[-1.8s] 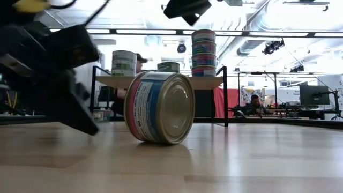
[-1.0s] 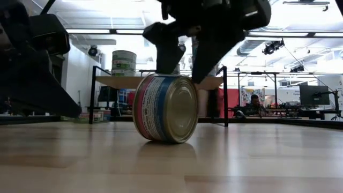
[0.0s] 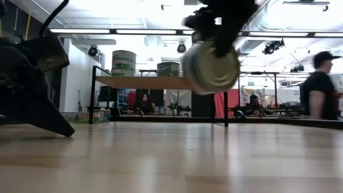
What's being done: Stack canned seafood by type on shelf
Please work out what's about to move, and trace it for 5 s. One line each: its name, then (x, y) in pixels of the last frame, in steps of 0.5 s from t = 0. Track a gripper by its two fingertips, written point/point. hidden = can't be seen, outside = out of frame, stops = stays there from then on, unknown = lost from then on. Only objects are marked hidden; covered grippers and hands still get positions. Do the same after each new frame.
blue and pink seafood can: (211, 66) (242, 16) (211, 9) (203, 22) (204, 22) (202, 22) (202, 23) (203, 24) stops
robot's left gripper: (73, 135)/(73, 135) (84, 133)/(84, 133) (87, 132)/(87, 132) (88, 131)/(88, 131) (88, 131)/(88, 131) (88, 131)/(88, 131) (88, 131)/(88, 131) (87, 131)/(87, 131) (87, 132)/(87, 132) (127, 80)/(127, 80) (168, 7)/(168, 7)
robot's right gripper: (220, 56)/(208, 60) (244, 9)/(241, 13) (212, 9)/(212, 2) (205, 25)/(204, 18) (205, 25)/(205, 18) (204, 26)/(204, 19) (205, 28)/(206, 18) (206, 26)/(208, 18) (206, 26)/(209, 19) outside outside

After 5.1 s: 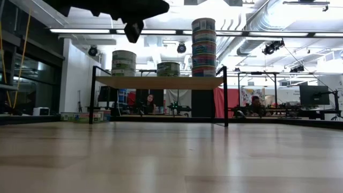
blue and pink seafood can: hidden hidden hidden hidden hidden hidden (152, 123) (150, 122) (144, 122) (141, 120) (140, 117)
robot's left gripper: (167, 7)/(167, 7) (163, 21)/(163, 21) (163, 21)/(163, 21) (156, 6)/(156, 6) outside (109, 22)/(109, 22) (137, 63)/(137, 63) (134, 100)/(134, 100) (115, 90)/(115, 90) (119, 101)/(119, 101) (122, 108)/(122, 108)
robot's right gripper: outside outside outside outside outside (162, 67)/(162, 67) (214, 86)/(214, 86) (210, 137)/(210, 137) (206, 135)/(206, 135) (177, 119)/(177, 119) (172, 115)/(172, 115)

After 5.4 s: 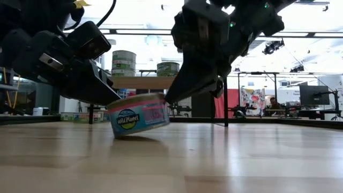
blue and pink seafood can: (138, 115) (133, 111) (133, 109) (141, 109) (137, 109) (142, 66) (166, 25) (198, 3) (203, 9) stops
robot's left gripper: (120, 117)/(120, 117) (110, 133)/(110, 133) (57, 143)/(57, 143) (51, 121)/(51, 121) (60, 115)/(60, 115) (62, 119)/(62, 119) (58, 127)/(58, 127) stops
robot's right gripper: (164, 101)/(164, 101) (149, 72)/(149, 72) (151, 24)/(151, 27) (160, 65)/(144, 72) (159, 96)/(140, 95) (150, 79)/(140, 81) outside outside (206, 11)/(207, 5) (204, 11)/(205, 6) (204, 13)/(204, 6)

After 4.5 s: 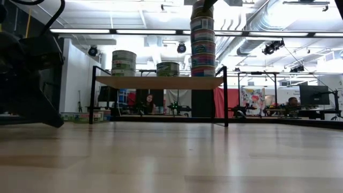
blue and pink seafood can: hidden hidden hidden hidden hidden hidden hidden hidden (92, 124) (182, 121) (182, 121)
robot's left gripper: (60, 125)/(60, 125) (60, 125)/(60, 125) (60, 125)/(60, 125) (60, 125)/(60, 125) (57, 126)/(57, 126) outside outside outside (94, 112)/(94, 112) (191, 49)/(191, 49) (147, 50)/(147, 50)
robot's right gripper: (204, 11)/(205, 6) (204, 13)/(204, 6) (202, 13)/(204, 4) (197, 7)/(202, 3) outside outside/(320, 82) outside outside (326, 61)/(326, 61) (263, 37)/(263, 37) (225, 51)/(225, 52)

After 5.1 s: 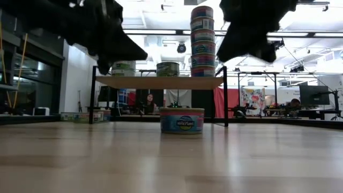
blue and pink seafood can: (182, 121) (182, 121) (182, 121) (176, 117) (167, 111) (170, 110) (174, 110) (178, 109) (181, 109) (184, 109) (185, 109)
robot's left gripper: (146, 56)/(146, 56) (150, 77)/(150, 77) (166, 91)/(166, 91) (164, 107)/(164, 107) (161, 115)/(161, 115) (156, 121)/(156, 121) (161, 112)/(161, 112) (185, 93)/(185, 93) (164, 82)/(164, 82) (129, 72)/(129, 72) (123, 75)/(123, 75)
robot's right gripper: (216, 62)/(218, 65) (198, 92)/(219, 106) (228, 111)/(229, 111) (210, 123)/(210, 123) (204, 106)/(204, 106) (201, 96)/(201, 96) (194, 109)/(194, 109) (181, 98)/(181, 98) (193, 67)/(193, 67) (190, 57)/(194, 69) (176, 85)/(190, 93)

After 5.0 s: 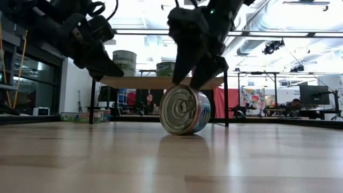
blue and pink seafood can: (185, 109) (180, 109) (206, 83) (227, 58) (239, 39) (240, 36) (239, 36) (238, 35) (238, 35) (244, 35) (250, 35)
green seafood can: (168, 70) (168, 70) (168, 70) (168, 70) (168, 70) (166, 70) (160, 70) (152, 69) (145, 69) stops
robot's left gripper: (123, 75)/(123, 75) (119, 70)/(119, 70) (149, 26)/(149, 26) (174, 42)/(174, 42) (174, 52)/(174, 52) (172, 64)/(172, 64) (162, 68)/(162, 68) (146, 64)/(146, 64) (138, 63)/(138, 63) (141, 60)/(141, 60) (141, 51)/(141, 51)
robot's right gripper: (176, 85)/(190, 93) (176, 103)/(191, 108) (206, 76)/(212, 77) (227, 53)/(232, 54) (241, 31)/(247, 35) (239, 30)/(246, 34) (239, 30)/(246, 34) (238, 31)/(244, 34) (236, 29)/(242, 33) (232, 28)/(237, 33) (230, 9)/(231, 22)

